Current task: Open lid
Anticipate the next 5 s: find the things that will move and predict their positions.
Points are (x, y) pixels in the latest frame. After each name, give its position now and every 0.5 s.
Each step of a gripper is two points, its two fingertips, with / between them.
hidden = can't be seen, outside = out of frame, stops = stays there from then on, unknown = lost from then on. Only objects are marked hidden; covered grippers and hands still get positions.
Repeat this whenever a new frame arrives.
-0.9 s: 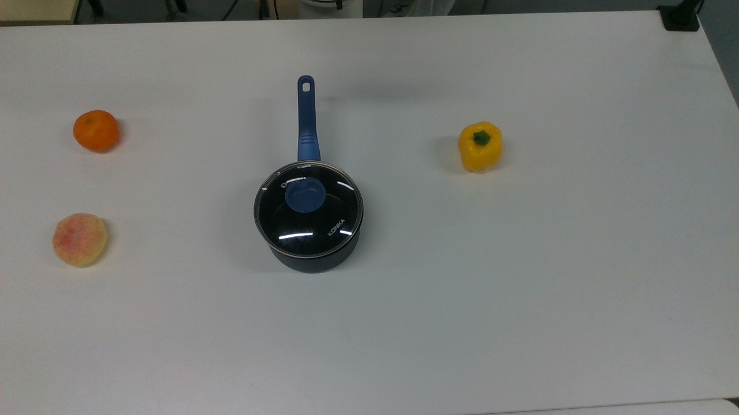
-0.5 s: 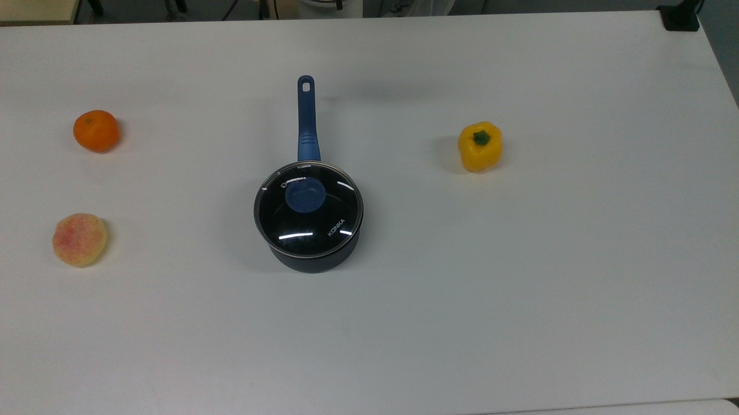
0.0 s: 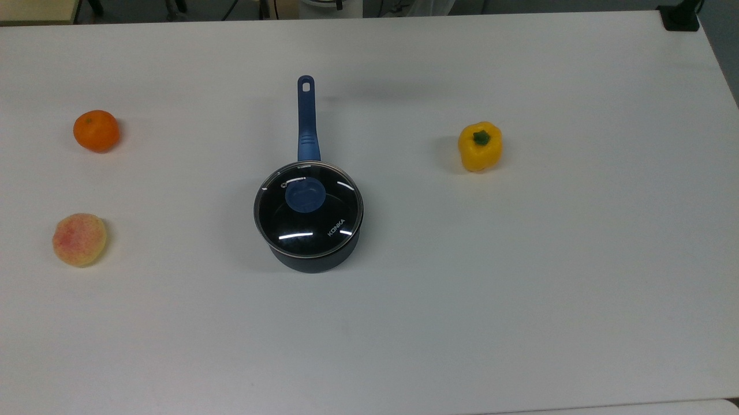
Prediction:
glass lid with blue knob: (308, 209) (308, 209) (308, 209) (308, 209) (308, 209) (308, 209) (309, 209) (312, 208) (312, 201) (304, 140) (308, 61)
gripper: (269, 15)/(335, 7) (259, 35)/(325, 29) (248, 87)/(314, 83) (260, 134)/(323, 129) (272, 170)/(330, 166) (269, 189)/(326, 189) (278, 198)/(334, 197) (289, 203)/(326, 202) (285, 198)/(323, 197) (272, 135)/(312, 136) (282, 48)/(320, 43)

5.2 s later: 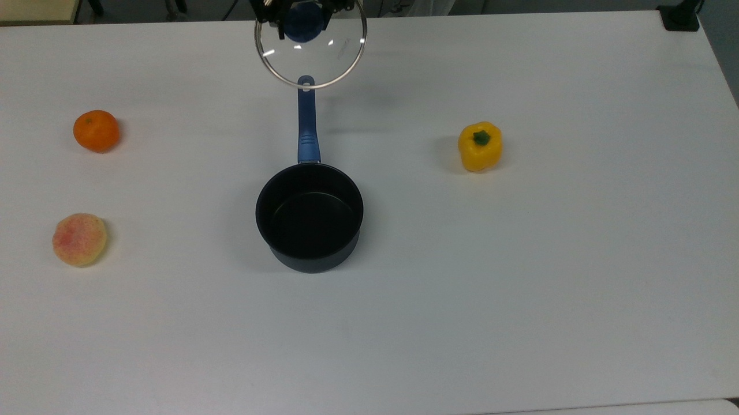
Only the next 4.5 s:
glass lid with blue knob: (311, 37) (315, 28) (335, 55) (354, 91) (361, 107) stops
gripper: (283, 34)/(321, 29) (293, 21)/(325, 14) (312, 54)/(342, 50) (333, 89)/(362, 89) (347, 97)/(378, 98) (338, 88)/(385, 94) (341, 50)/(396, 60) (292, 22)/(354, 29) (274, 28)/(337, 19) unknown

